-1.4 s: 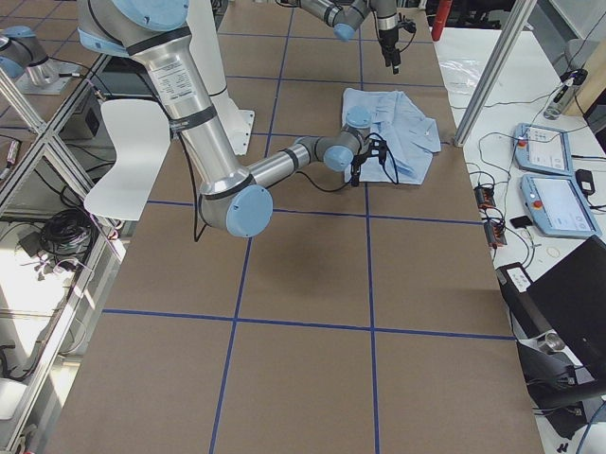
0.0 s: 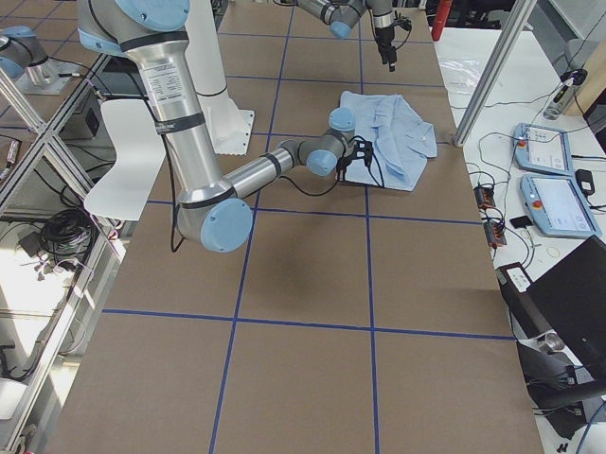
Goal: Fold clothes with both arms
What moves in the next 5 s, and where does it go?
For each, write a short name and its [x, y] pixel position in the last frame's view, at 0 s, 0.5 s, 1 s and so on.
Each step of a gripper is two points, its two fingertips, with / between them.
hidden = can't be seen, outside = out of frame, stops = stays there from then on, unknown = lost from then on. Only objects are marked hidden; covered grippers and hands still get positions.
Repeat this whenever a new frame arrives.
light blue shirt: [385, 141] [350, 155] [314, 169] [296, 176] [295, 176] [295, 177] [294, 177] [294, 177] [301, 172] [313, 163] [324, 154]
robot's left gripper: [385, 65]/[391, 72] [380, 59]/[386, 66] [373, 55]/[380, 61] [364, 61]/[370, 66] [338, 89]/[345, 96] [326, 108]/[333, 117] [319, 116]/[325, 125] [317, 119]/[322, 128] [319, 125]/[319, 126] [330, 119]/[330, 119] [361, 104]/[361, 104]
robot's right gripper: [340, 179]/[340, 179] [290, 178]/[290, 179] [232, 169]/[232, 170] [234, 145]/[234, 157] [276, 118]/[276, 141] [288, 114]/[288, 138] [290, 113]/[290, 137] [291, 113]/[291, 137] [292, 113]/[292, 137] stops

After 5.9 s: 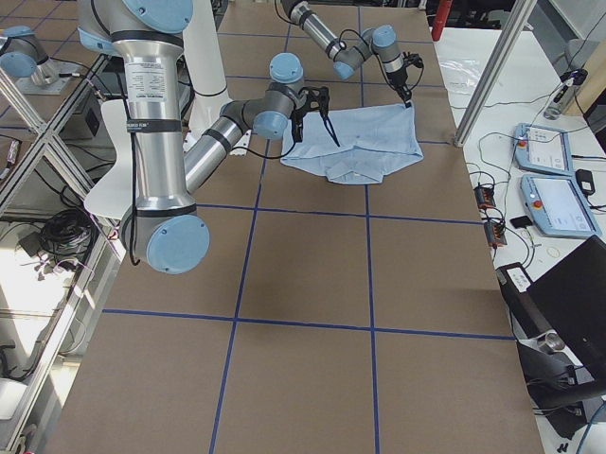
robot's left gripper: [408, 107]/[408, 107] [409, 106]/[412, 108] [398, 89]/[404, 96] [375, 66]/[379, 73] [365, 61]/[369, 68] [364, 62]/[368, 69] [364, 63]/[368, 71] stops
robot's right gripper: [301, 115]/[300, 139] [303, 115]/[303, 139] [311, 119]/[311, 142] [309, 128]/[313, 147] [309, 133]/[316, 147] [309, 138]/[318, 151] [307, 144]/[316, 156] [310, 152]/[320, 163] [319, 172]/[330, 184] [327, 171]/[340, 183] [348, 143]/[359, 155]

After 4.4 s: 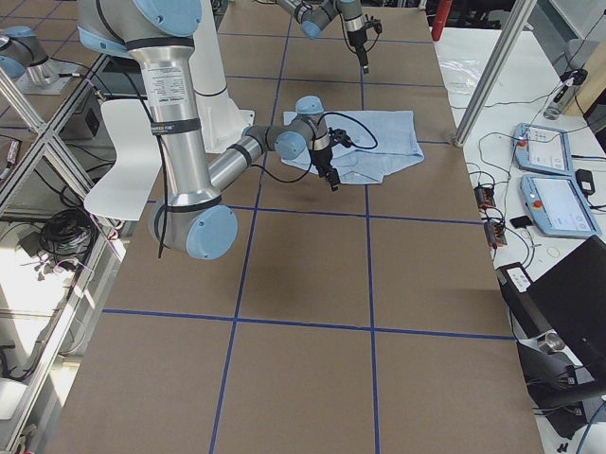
robot's left gripper: [363, 67]/[366, 74] [363, 67]/[366, 75] [363, 68]/[366, 76] [364, 70]/[367, 77] [364, 70]/[367, 77] [364, 70]/[367, 77] [362, 72]/[365, 79] [356, 74]/[359, 80] [322, 90]/[328, 94] [288, 109]/[295, 114] [282, 114]/[289, 121]
robot's right gripper: [324, 175]/[336, 188] [346, 146]/[358, 158] [351, 134]/[361, 145] [350, 139]/[359, 150] [349, 147]/[358, 157] [356, 156]/[365, 167] [365, 167]/[375, 179] [367, 167]/[378, 181] [341, 151]/[348, 169] [324, 140]/[328, 159] [323, 139]/[326, 158]

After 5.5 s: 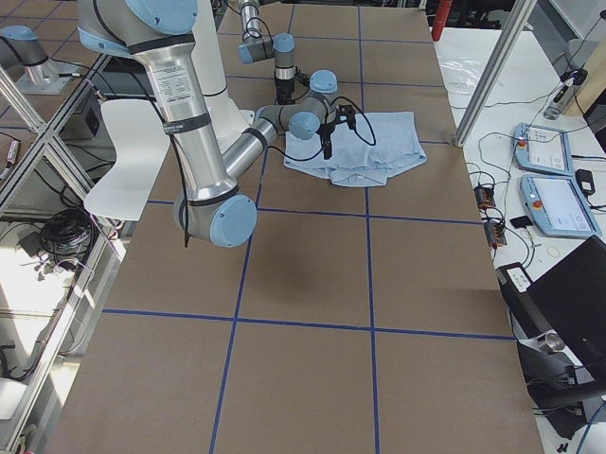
robot's right gripper: [323, 139]/[326, 158] [323, 140]/[327, 159] [322, 141]/[326, 160] [322, 142]/[326, 161] [322, 142]/[326, 161] [320, 140]/[322, 159] [305, 136]/[301, 153] [300, 140]/[289, 154] [296, 146]/[285, 159] [295, 149]/[283, 163] [294, 152]/[283, 165]

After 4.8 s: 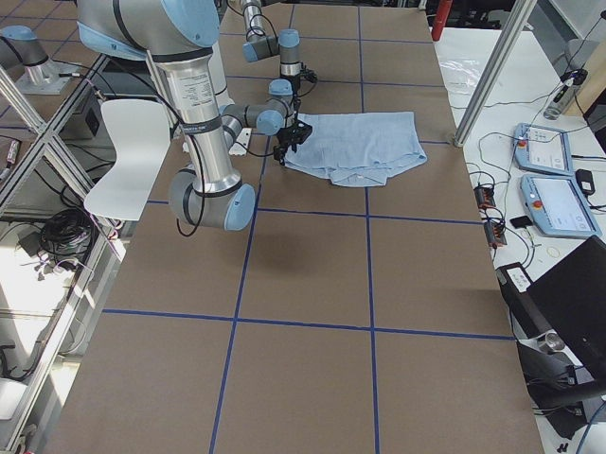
light blue shirt: [355, 147] [355, 147] [355, 147] [354, 146] [351, 145] [331, 142] [310, 138] [316, 140] [322, 141] [329, 142] [331, 141]
robot's left gripper: [293, 119]/[293, 119] [293, 119]/[293, 119] [294, 119]/[294, 119] [295, 119]/[295, 119] [290, 110]/[290, 110] [272, 94]/[273, 94] [259, 83]/[259, 83] [279, 85]/[279, 85] [313, 85]/[313, 85] [333, 91]/[333, 91] [346, 99]/[346, 99]
robot's right gripper: [294, 151]/[283, 164] [293, 152]/[283, 164] [291, 154]/[286, 160] [289, 150]/[289, 150] [285, 143]/[285, 143] [263, 129]/[263, 129] [251, 115]/[251, 115] [284, 116]/[284, 116] [317, 120]/[317, 120] [342, 125]/[342, 125] [355, 134]/[355, 135]

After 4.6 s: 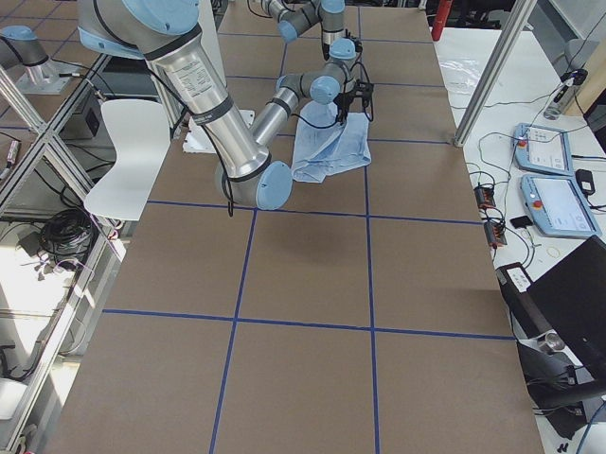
robot's left gripper: [335, 92]/[335, 92] [348, 100]/[348, 100] [353, 105]/[353, 105] [353, 104]/[356, 107] [359, 89]/[367, 97] [364, 59]/[368, 68] [363, 20]/[362, 30] outside outside outside outside
robot's right gripper: [344, 125]/[344, 126] [356, 136]/[356, 136] [362, 142]/[362, 143] [363, 141]/[361, 145] [367, 137]/[364, 153] [379, 159]/[381, 177] [377, 198]/[385, 219] [352, 254]/[363, 283] [341, 276]/[350, 307] [339, 280]/[346, 313] [338, 280]/[344, 313]

